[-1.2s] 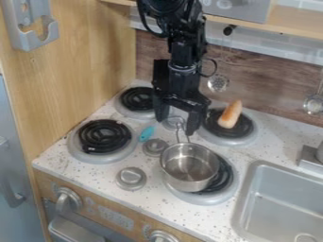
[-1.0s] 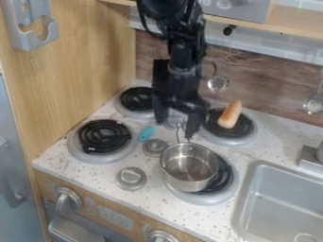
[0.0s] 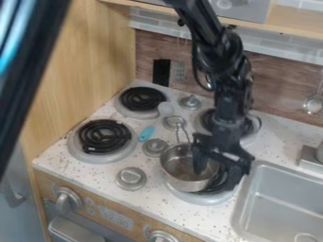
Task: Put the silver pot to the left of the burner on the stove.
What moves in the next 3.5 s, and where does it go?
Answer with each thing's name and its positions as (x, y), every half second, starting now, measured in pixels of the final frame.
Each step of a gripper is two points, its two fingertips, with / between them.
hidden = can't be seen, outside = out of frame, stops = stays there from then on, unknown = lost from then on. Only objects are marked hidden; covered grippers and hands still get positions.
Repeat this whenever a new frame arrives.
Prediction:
silver pot with wire handle: (189, 166) (192, 167) (196, 159) (166, 130) (123, 117) (107, 126) (98, 128) (94, 131)
black robot gripper: (198, 173)/(230, 189) (204, 183)/(223, 195) (210, 179)/(217, 184) (180, 146)/(186, 150) (138, 130)/(143, 133) (122, 140)/(127, 143) (115, 141)/(121, 145) (105, 136)/(121, 144)

